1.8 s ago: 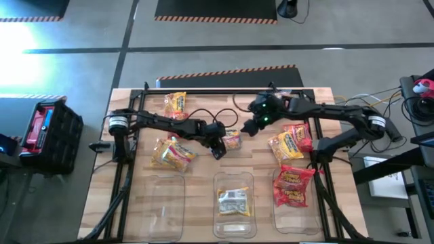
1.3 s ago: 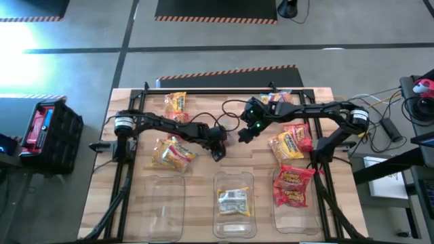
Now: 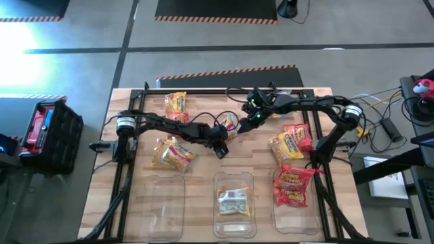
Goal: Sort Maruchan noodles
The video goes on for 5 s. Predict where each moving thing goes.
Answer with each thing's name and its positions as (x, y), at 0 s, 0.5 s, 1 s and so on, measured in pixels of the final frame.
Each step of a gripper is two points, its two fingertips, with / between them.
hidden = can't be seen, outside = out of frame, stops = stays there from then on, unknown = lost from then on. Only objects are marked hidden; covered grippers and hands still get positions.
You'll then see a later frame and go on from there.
yellow and pink noodle packet with blue edges: (225, 129) (224, 129) (224, 129) (224, 131) (223, 132) (222, 134) (224, 137) stops
robot's left gripper: (218, 142)/(221, 145) (218, 142)/(221, 145) (218, 141)/(222, 145) (217, 142)/(221, 146) (207, 143)/(210, 147) (208, 138)/(212, 142) (210, 138)/(215, 144) (209, 131)/(213, 139) (211, 131)/(215, 139) (213, 135)/(216, 142) (216, 140)/(217, 143)
robot's right gripper: (238, 132)/(242, 131) (232, 132)/(236, 130) (230, 134)/(233, 133) (231, 134)/(233, 132) (231, 134)/(233, 132) (232, 136)/(233, 133) (234, 140)/(235, 137) (234, 139)/(233, 136) (227, 135)/(226, 131) (224, 136)/(223, 131) (230, 138)/(229, 133)

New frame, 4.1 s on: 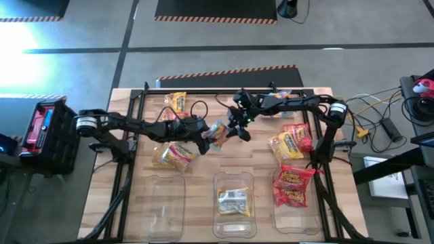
yellow and pink noodle packet with blue edges: (217, 135) (219, 136) (221, 138) (223, 142) (206, 166) (188, 183) (170, 196) (160, 179) (163, 180) (165, 181) (168, 182)
robot's left gripper: (212, 130)/(216, 139) (214, 136)/(216, 143) (217, 140)/(218, 143) (217, 144)/(218, 146) (202, 168)/(202, 170) (173, 195)/(174, 197) (160, 198)/(162, 199) (151, 179)/(153, 182) (155, 177)/(156, 181) (163, 182)/(164, 186) (161, 181)/(162, 186)
robot's right gripper: (227, 136)/(225, 131) (226, 137)/(224, 132) (231, 138)/(229, 133) (250, 137)/(249, 132) (260, 137)/(259, 131) (266, 140)/(265, 134) (275, 149)/(275, 143) (261, 141)/(262, 136) (255, 136)/(256, 131) stops

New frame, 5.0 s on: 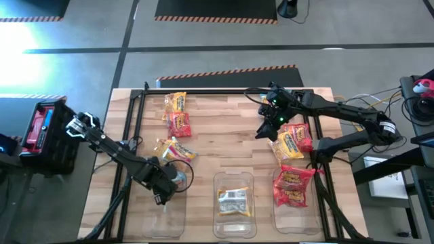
yellow and pink noodle packet with blue edges: (178, 153) (178, 153) (178, 153) (180, 153) (183, 154) (188, 152) (200, 145) (205, 142) stops
robot's left gripper: (161, 181)/(162, 186) (154, 180)/(157, 187) (157, 166)/(162, 173) (166, 158)/(173, 162) (169, 156)/(175, 158) (183, 150)/(190, 151) (196, 140)/(202, 141) (198, 137)/(203, 139) (188, 141)/(193, 143) (190, 142)/(195, 143) (200, 142)/(204, 143)
robot's right gripper: (256, 137)/(257, 132) (256, 137)/(257, 132) (256, 138)/(258, 134) (255, 136)/(257, 131) (247, 138)/(249, 132) (245, 137)/(247, 132) (243, 132)/(245, 127) (229, 135)/(232, 132) (217, 140)/(220, 140) (209, 139)/(212, 138) (211, 143)/(215, 142)

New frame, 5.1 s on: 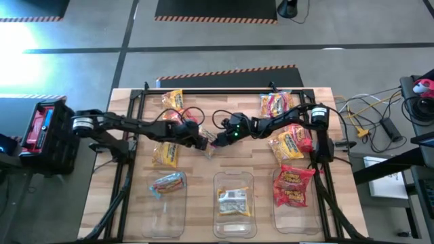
yellow and pink noodle packet with blue edges: (206, 142) (206, 141) (208, 141) (209, 140) (210, 140) (212, 139) (213, 139) (214, 138) stops
robot's left gripper: (200, 142)/(205, 143) (193, 141)/(198, 142) (197, 143)/(201, 145) (196, 141)/(200, 142) (200, 140)/(205, 142) (199, 148)/(204, 151) (202, 139)/(207, 142) (209, 139)/(213, 141) (212, 140)/(216, 142) stops
robot's right gripper: (212, 144)/(216, 143) (214, 145)/(218, 143) (217, 146)/(221, 144) (219, 146)/(223, 143) (219, 146)/(224, 143) (223, 147)/(228, 144) stops

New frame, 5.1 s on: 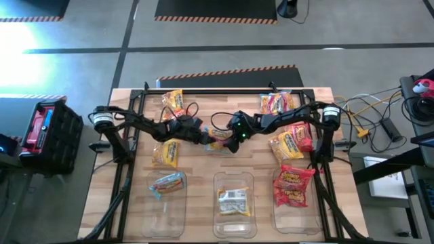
yellow and pink noodle packet with blue edges: (218, 138) (215, 139) (211, 141) (206, 144) (193, 157) (180, 170) (169, 182) (168, 184) (168, 185) (168, 186) (166, 189)
robot's left gripper: (213, 141)/(215, 141) (214, 140)/(215, 141) (215, 141)/(216, 141) (203, 143)/(204, 143) (191, 153)/(192, 154) (172, 170)/(172, 172) (164, 182)/(165, 185) (160, 187)/(160, 190) (161, 189)/(161, 193) (163, 186)/(163, 191) (164, 184)/(164, 192)
robot's right gripper: (226, 145)/(229, 140) (231, 140)/(235, 135) (237, 143)/(240, 138) (241, 136)/(245, 130) (245, 129)/(250, 123) stops

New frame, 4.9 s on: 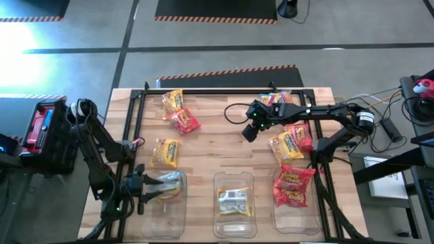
yellow noodle packet: (165, 153) (165, 153) (165, 153) (165, 153) (165, 153) (165, 153) (174, 150) (189, 146) (194, 143) (194, 143) (207, 143)
red noodle packet: (184, 121) (184, 121) (184, 121) (184, 121) (184, 121) (184, 121) (187, 120) (191, 119) stops
robot's left gripper: (164, 184)/(164, 192) (163, 179)/(164, 188) (175, 165)/(178, 172) (187, 154)/(192, 158) (173, 152)/(179, 154) (158, 158)/(164, 161) (171, 154)/(176, 157) (191, 150)/(195, 154) (187, 143)/(192, 147) (182, 143)/(188, 146) (197, 145)/(202, 147)

